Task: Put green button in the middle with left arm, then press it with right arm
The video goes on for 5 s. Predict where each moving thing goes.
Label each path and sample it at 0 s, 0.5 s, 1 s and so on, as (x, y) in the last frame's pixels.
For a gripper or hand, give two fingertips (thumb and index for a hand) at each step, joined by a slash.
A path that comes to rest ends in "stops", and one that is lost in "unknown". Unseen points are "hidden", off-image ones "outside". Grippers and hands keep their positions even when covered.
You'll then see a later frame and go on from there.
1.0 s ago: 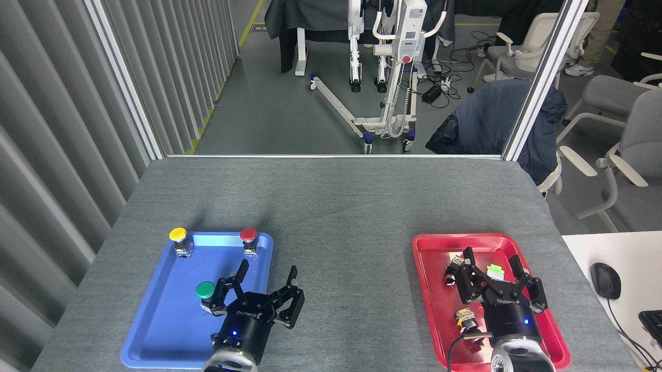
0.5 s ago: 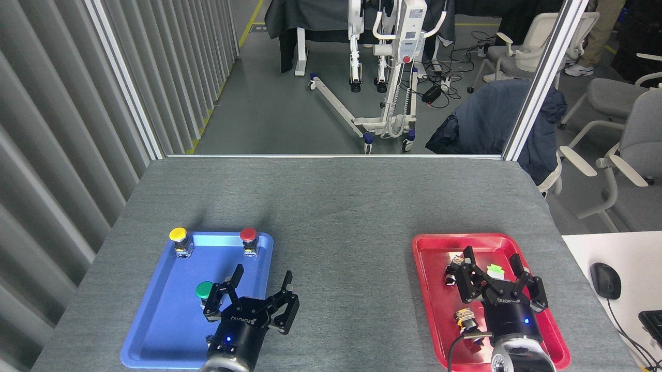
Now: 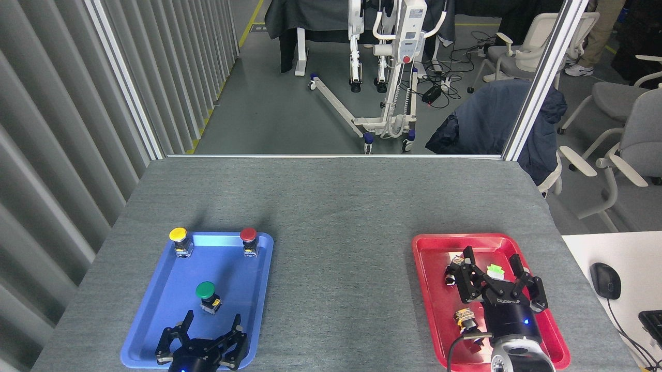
green push button: (208, 297) (208, 297) (206, 296) (223, 282) (307, 260) (352, 288) (346, 298) stops
left robot hand: (238, 316)/(190, 312) (228, 307)/(183, 305) (221, 298)/(191, 296) (238, 286)/(214, 286) (320, 270)/(294, 263) (363, 296)/(340, 283) (362, 311)/(334, 288) (358, 331)/(324, 300) (266, 272)/(221, 257) (239, 261)/(192, 253) (235, 256)/(188, 250)
right robot hand: (469, 248)/(514, 256) (469, 249)/(514, 257) (469, 249)/(514, 257) (469, 249)/(514, 257) (470, 249)/(514, 257) (469, 248)/(514, 257) (469, 247)/(514, 255) (473, 242)/(514, 248) (374, 292)/(379, 247) (349, 313)/(352, 275) (346, 320)/(348, 283)
robot's left gripper: (192, 310)/(234, 312) (185, 303)/(225, 304) (194, 292)/(219, 293) (211, 279)/(211, 279) (326, 256)/(326, 256) (349, 280)/(366, 292) (337, 278)/(368, 300) (326, 299)/(357, 326) (221, 254)/(262, 267) (193, 251)/(236, 256) (188, 248)/(233, 252)
robot's right gripper: (512, 253)/(469, 247) (512, 254)/(469, 248) (513, 254)/(470, 248) (514, 254)/(470, 248) (514, 254)/(470, 248) (513, 254)/(469, 248) (512, 254)/(469, 248) (493, 238)/(485, 237) (375, 248)/(375, 248) (350, 275)/(350, 275) (346, 285)/(346, 285)

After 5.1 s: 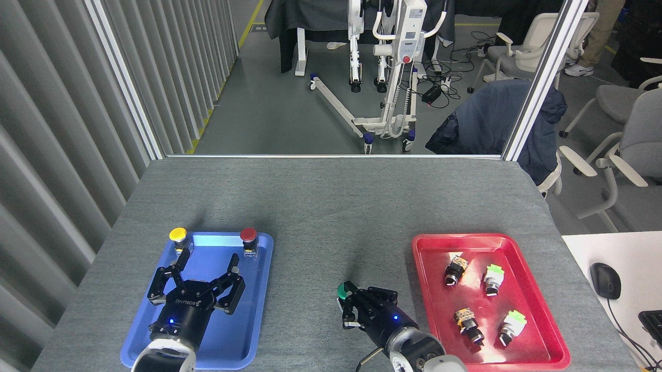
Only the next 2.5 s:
right robot hand: (345, 321)/(348, 284) (352, 290)/(353, 245) (422, 238)/(459, 241) (469, 260)/(518, 271) (465, 254)/(514, 263) (457, 250)/(506, 257)
robot's right gripper: (346, 287)/(346, 287) (378, 243)/(340, 253) (485, 235)/(442, 230) (515, 271)/(469, 262) (510, 259)/(464, 253) (502, 255)/(457, 250)

